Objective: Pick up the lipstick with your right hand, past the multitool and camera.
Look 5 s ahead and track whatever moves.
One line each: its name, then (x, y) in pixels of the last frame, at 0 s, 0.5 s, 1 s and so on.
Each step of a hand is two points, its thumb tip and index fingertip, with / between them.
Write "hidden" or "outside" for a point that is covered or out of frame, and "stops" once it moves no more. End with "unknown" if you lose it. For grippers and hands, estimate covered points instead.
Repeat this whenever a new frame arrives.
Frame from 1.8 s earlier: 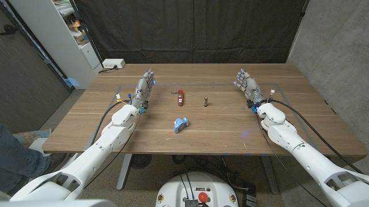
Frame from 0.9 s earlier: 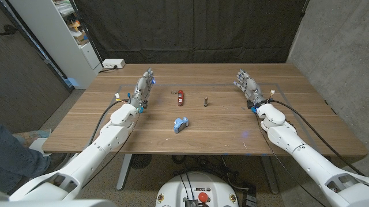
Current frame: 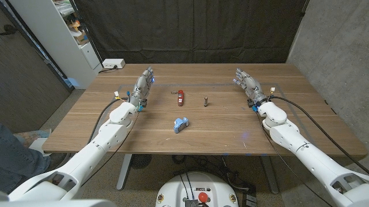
right robot hand: (234, 81)/(238, 69) (233, 81)/(237, 70) (233, 80)/(235, 70) (232, 80)/(234, 71) (230, 79)/(234, 72) (229, 79)/(233, 73) (227, 81)/(232, 73) (226, 83)/(231, 75) (225, 85)/(231, 76) (223, 88)/(229, 78) (220, 91)/(226, 80)

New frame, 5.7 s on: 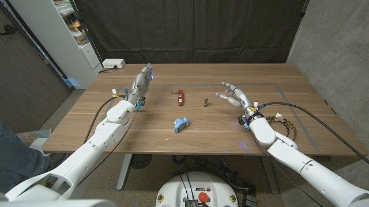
right robot hand: (216, 94)/(223, 83) (214, 96)/(220, 85) (212, 97)/(219, 85) (211, 98)/(217, 86) (209, 99)/(215, 87) (208, 100)/(214, 88) (207, 101)/(213, 88) (207, 101)/(211, 89) (206, 101)/(210, 89) stops

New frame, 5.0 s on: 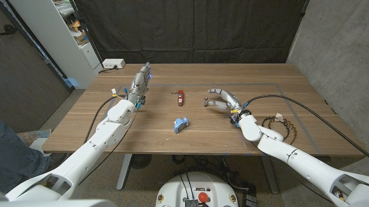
right robot hand: (205, 102)/(208, 91) (205, 102)/(207, 91) (205, 102)/(207, 91) (205, 102)/(206, 93) (205, 102)/(206, 94) (205, 103)/(206, 97) stops

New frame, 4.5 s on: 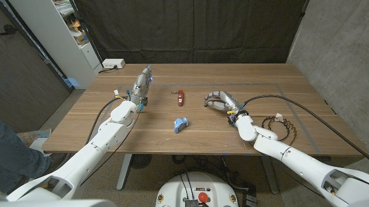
small dark metallic lipstick tube: (206, 102) (206, 102) (206, 102) (207, 101) (207, 100) (208, 98) (208, 97) (208, 95) (209, 93) (209, 91) (208, 89)
right robot hand: (205, 103)/(205, 99) (205, 103)/(205, 99) (205, 103)/(205, 99) (206, 102)/(206, 99) (207, 101)/(207, 97) (207, 99)/(207, 96) (207, 98)/(207, 94) (208, 96)/(208, 92) (208, 94)/(208, 90) (208, 92)/(208, 88) (208, 89)/(208, 85)

